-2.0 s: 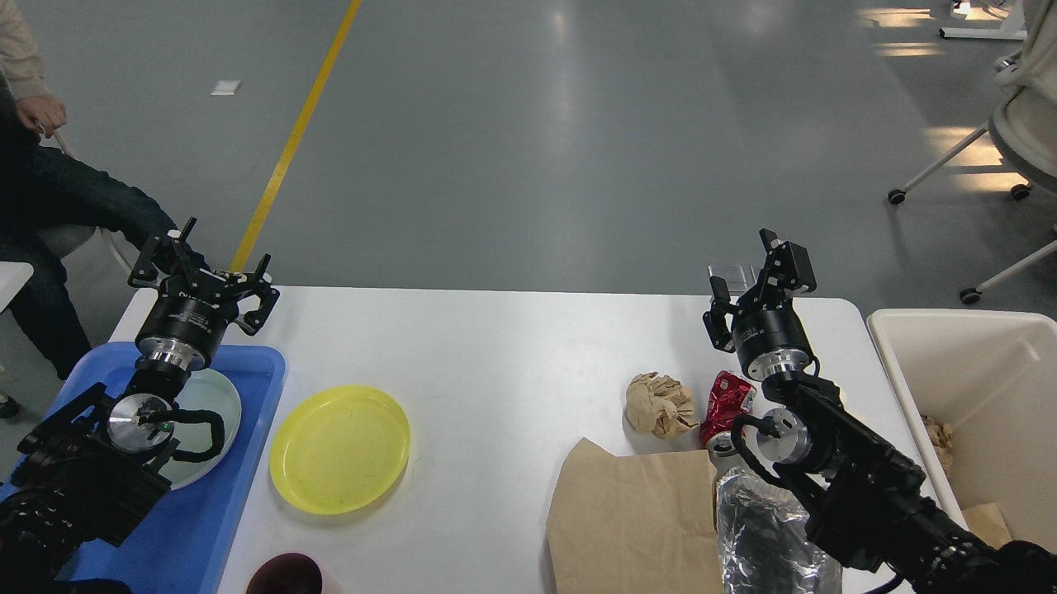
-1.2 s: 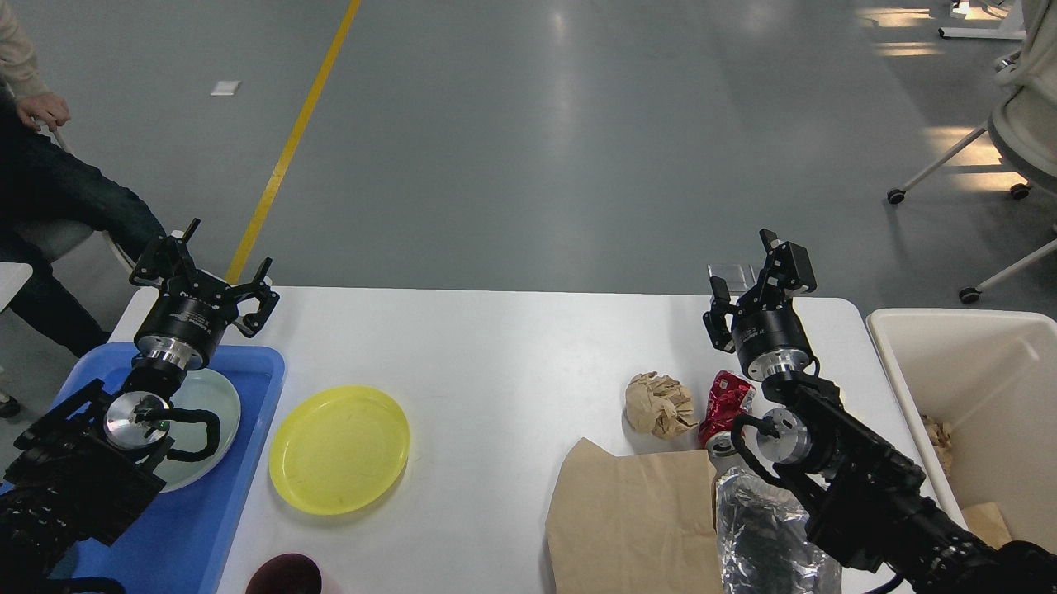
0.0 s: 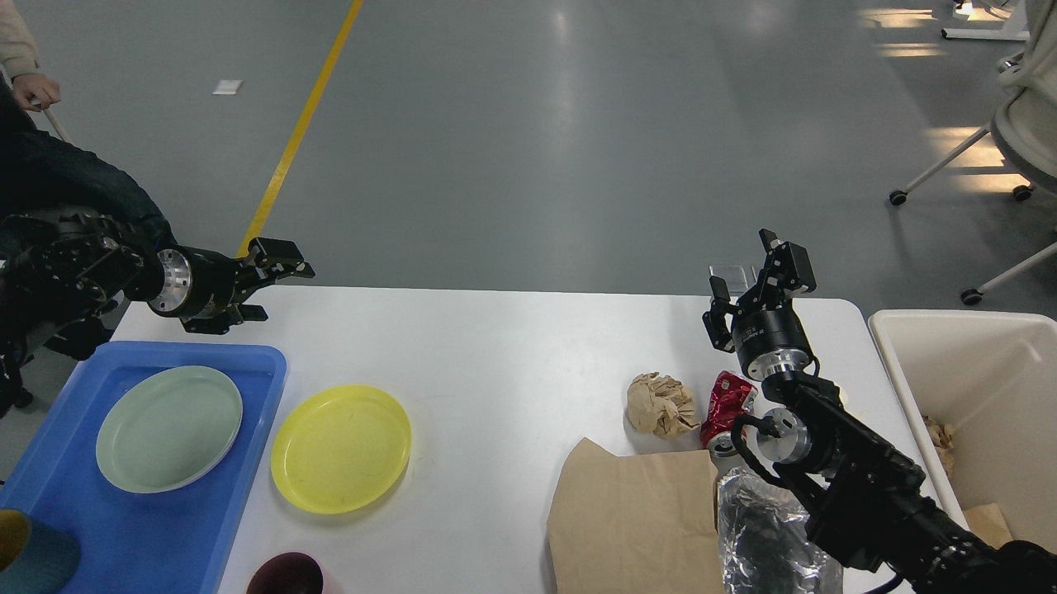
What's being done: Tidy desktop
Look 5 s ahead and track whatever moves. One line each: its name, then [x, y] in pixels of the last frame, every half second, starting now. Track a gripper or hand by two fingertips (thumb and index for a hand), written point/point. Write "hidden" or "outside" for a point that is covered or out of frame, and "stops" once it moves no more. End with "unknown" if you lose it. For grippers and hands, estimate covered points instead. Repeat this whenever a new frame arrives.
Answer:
pink mug: [292, 589] [292, 589] [292, 589] [292, 589] [292, 589] [292, 589] [297, 585] [303, 580] [240, 545] [150, 512] [134, 517]
human hand: [56, 86]/[56, 101] [58, 100]/[61, 124] [54, 102]/[54, 118] [42, 110]/[42, 127] stops
robot's left gripper: [307, 279]/[259, 315] [288, 349]/[215, 364] [262, 438]/[185, 434] [271, 532]/[188, 527] [280, 573]/[199, 566] [273, 585]/[222, 576] [260, 584]/[239, 579] [260, 586]/[260, 586] [247, 483]/[247, 483] [102, 524]/[102, 524] [76, 528]/[76, 528]

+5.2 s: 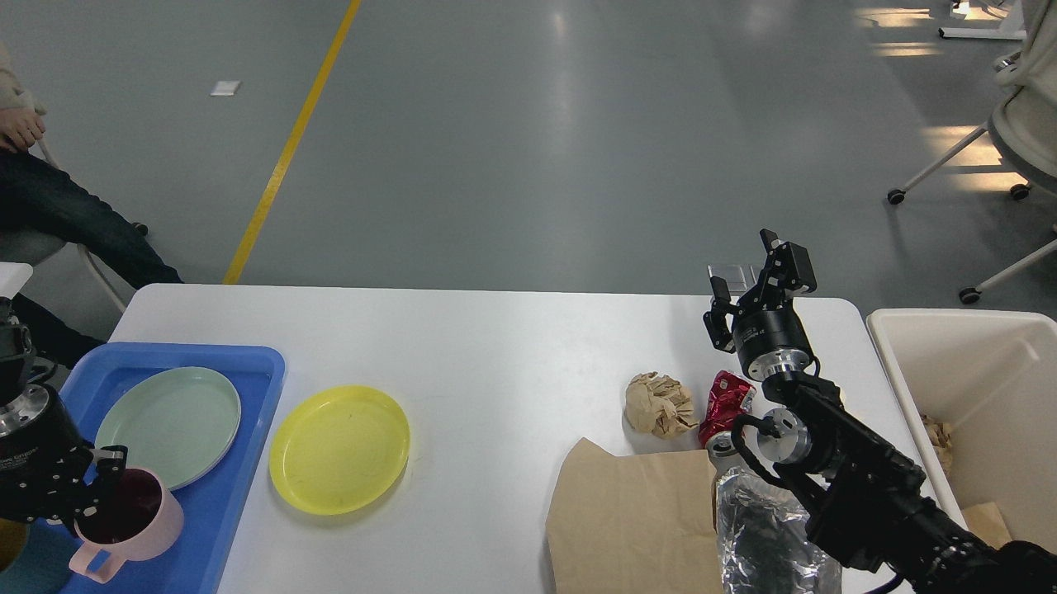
pink mug: [129, 518] [136, 541] stops
yellow plate: [340, 449] [340, 449] [340, 449] [340, 449] [340, 449] [340, 449] [340, 449] [340, 449] [340, 449] [347, 462] [364, 491]
robot's left gripper: [79, 537]/[79, 537] [101, 550]/[70, 559] [129, 528]/[38, 554] [131, 445]/[33, 459] [206, 344]/[114, 338] [322, 433]/[250, 434] [308, 464]/[240, 480] [333, 476]/[270, 497] [321, 499]/[280, 514] [291, 535]/[291, 535] [290, 515]/[290, 515]

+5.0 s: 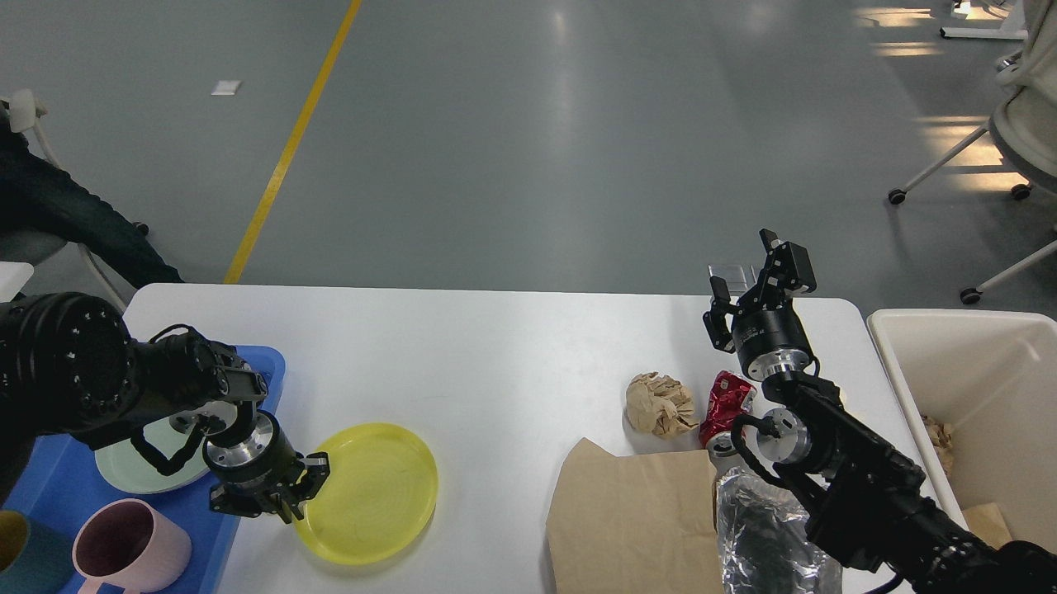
yellow plate: [365, 493] [365, 493] [365, 493] [365, 493] [365, 493] [365, 493] [365, 493] [367, 494] [372, 474] [378, 401] [376, 306]
robot's left gripper: [291, 507]/[291, 507] [287, 459]/[287, 459] [294, 388]/[218, 400] [237, 365]/[142, 373] [280, 409]/[201, 411] [308, 459]/[238, 464] [315, 473]/[260, 479] [298, 494]/[298, 494] [298, 492]/[298, 492] [308, 395]/[308, 395] [293, 284]/[293, 284]

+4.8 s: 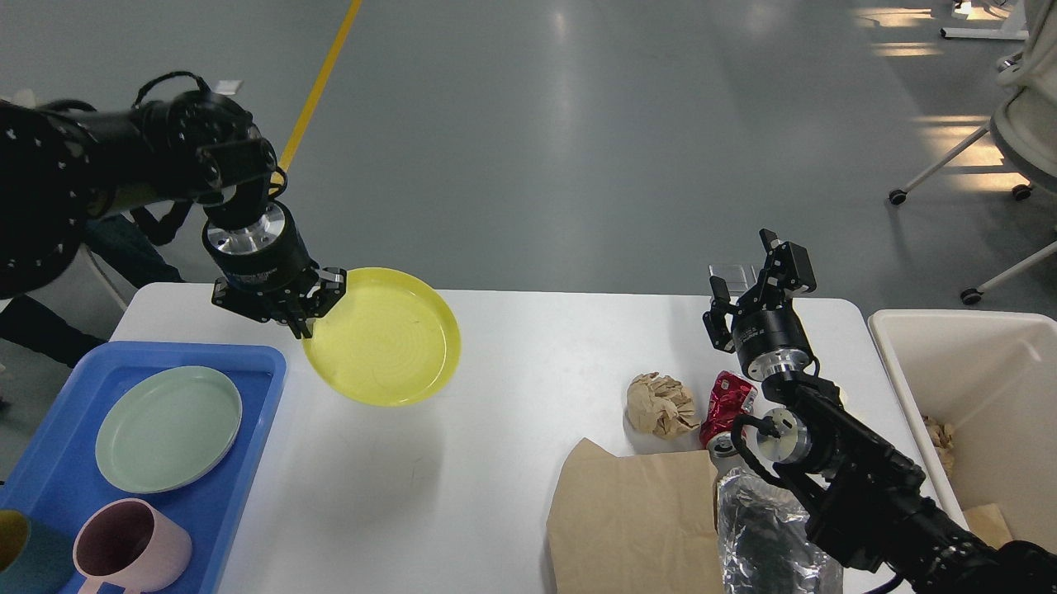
yellow plate: [381, 337] [358, 271] [228, 360] [181, 394] [159, 401] [147, 404] [152, 419] stops
robot's left gripper: [301, 330]/[301, 330] [266, 273]/[266, 273] [124, 393]/[124, 393] [102, 431]/[102, 431] [56, 435]/[56, 435] [77, 422]/[49, 436] [113, 394]/[46, 434] [212, 342]/[167, 392] [197, 178]/[231, 235] [83, 148]/[165, 180] [70, 121]/[155, 153]

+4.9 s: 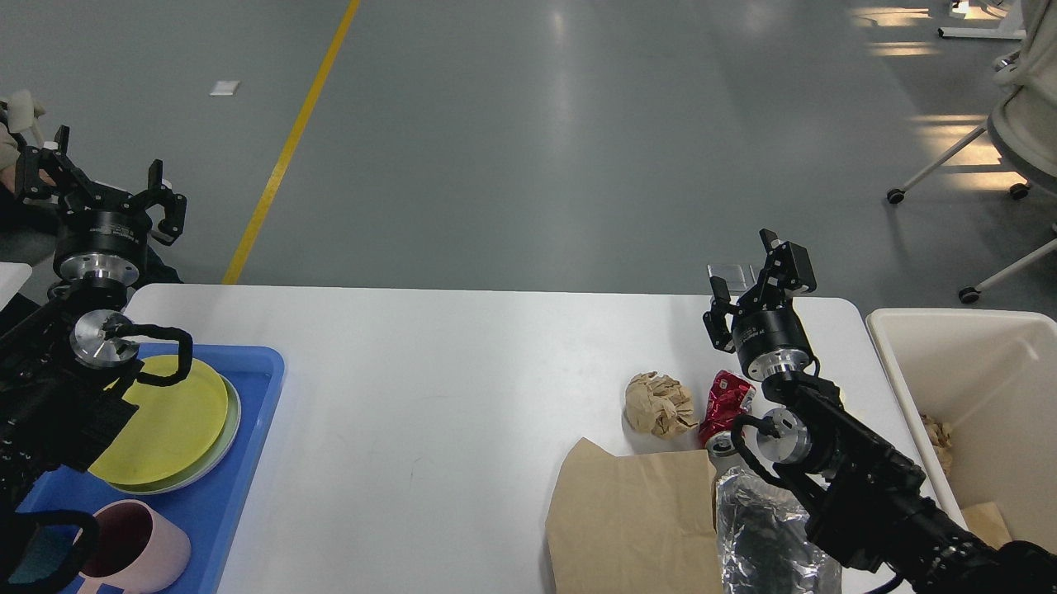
human hand: [31, 203]/[83, 183] [31, 203]/[83, 183] [31, 203]/[83, 183] [32, 202]/[84, 183] [33, 202]/[84, 183] [38, 196]/[88, 176] [49, 188]/[99, 167] [68, 193]/[109, 163] [88, 196]/[125, 168] [89, 204]/[125, 175] [90, 207]/[127, 178]
robot's left gripper: [72, 132]/[156, 164] [56, 110]/[144, 143] [90, 126]/[172, 158] [151, 154]/[229, 182] [182, 212]/[255, 236] [180, 226]/[254, 246] stops
robot's right gripper: [764, 228]/[719, 271] [764, 228]/[719, 271] [764, 228]/[718, 271] [764, 228]/[719, 271] [764, 228]/[718, 271] [764, 228]/[719, 271] [764, 228]/[719, 271] [764, 228]/[719, 271] [764, 228]/[718, 271] [763, 228]/[718, 271] [779, 200]/[733, 244]

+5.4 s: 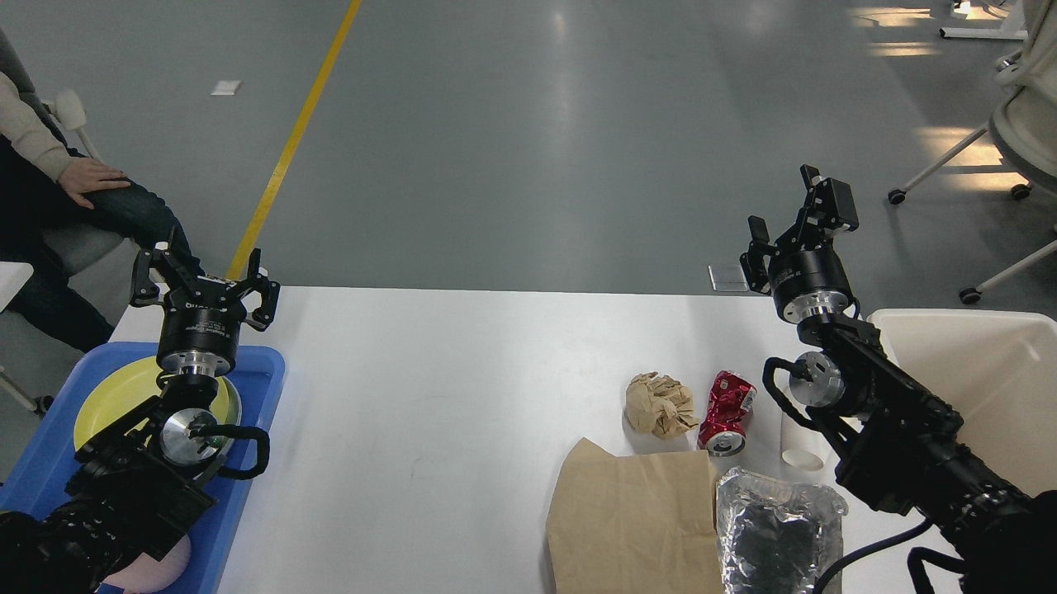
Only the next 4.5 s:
robot's right gripper: [807, 163]/[759, 210] [816, 167]/[768, 214] [843, 168]/[794, 214] [864, 130]/[825, 184] [757, 160]/[785, 210] [698, 294]/[766, 290] [743, 344]/[825, 312] [746, 447]/[825, 433] [704, 496]/[776, 507] [668, 494]/[729, 508]

